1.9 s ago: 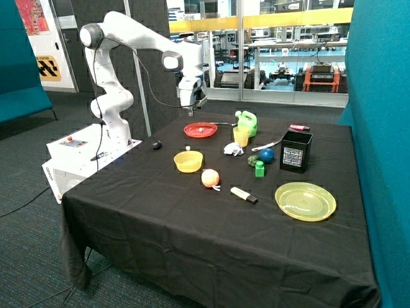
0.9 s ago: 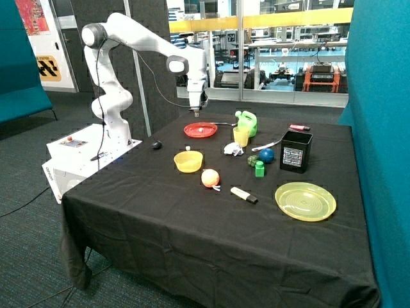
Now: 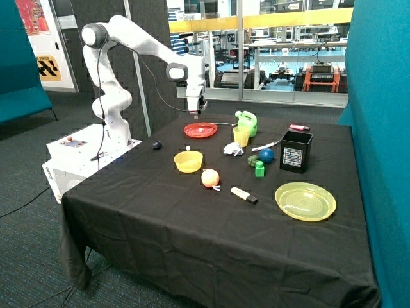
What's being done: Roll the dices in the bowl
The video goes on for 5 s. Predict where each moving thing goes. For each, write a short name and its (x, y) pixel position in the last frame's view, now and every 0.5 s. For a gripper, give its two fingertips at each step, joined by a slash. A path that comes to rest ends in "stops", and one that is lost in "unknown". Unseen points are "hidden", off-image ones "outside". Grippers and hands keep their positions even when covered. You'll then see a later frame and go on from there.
small white die: (201, 130) (201, 130) (201, 130) (201, 130) (201, 130) (201, 130) (201, 130) (201, 130) (200, 129) (199, 123) (199, 115)
gripper: (198, 118)/(199, 115) (197, 121)/(198, 120) (196, 124)/(197, 123) (195, 127)/(199, 123) (196, 130)/(200, 126) (198, 132)/(202, 128) (201, 132)/(204, 129) (201, 132)/(203, 131) (201, 132)/(202, 131) (200, 126)/(201, 125) (200, 116)/(201, 115)

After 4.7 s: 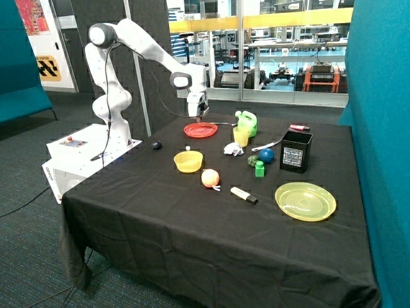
small white die: (199, 120) (199, 112) (198, 113) (192, 119) (186, 124) (183, 128) (184, 131) (186, 136) (189, 154) (190, 163) (189, 163)
gripper: (200, 122)/(201, 121) (201, 114)/(202, 113) (198, 115)/(200, 114) (192, 120)/(194, 119) (185, 125)/(188, 124) (182, 130)/(185, 129) (183, 133)/(186, 132) (185, 138)/(188, 137) stops

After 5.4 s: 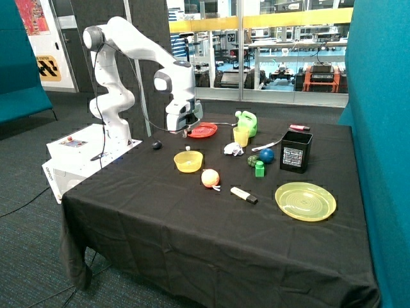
gripper: (186, 137)/(190, 134) (187, 132)/(190, 129) (187, 132)/(189, 128) (188, 133)/(188, 130) (188, 136)/(188, 135) (188, 139)/(187, 137) (187, 143)/(186, 139) (187, 146)/(186, 141) (188, 149)/(187, 144) stops

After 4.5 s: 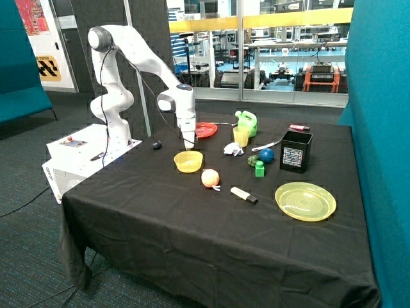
small white die: (188, 148) (188, 148) (188, 148) (188, 148) (188, 148) (188, 148) (189, 143) (190, 138) (190, 130) (188, 128) (186, 127)
gripper: (189, 151)/(188, 146) (188, 150)/(188, 147) (187, 149)/(186, 146) (187, 147)/(187, 145) (188, 148)/(188, 146) (188, 148)/(188, 147) (189, 148)/(189, 147) (190, 139)/(191, 138) (192, 131)/(193, 130) (188, 129)/(190, 127) (185, 130)/(187, 129)

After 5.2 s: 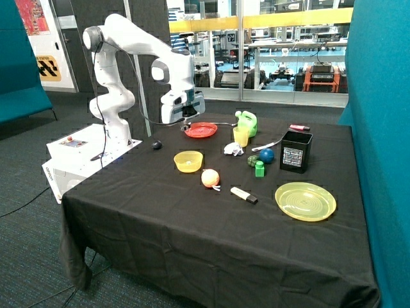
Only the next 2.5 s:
small white die: (186, 128) (186, 127) (189, 151) (186, 162) stops

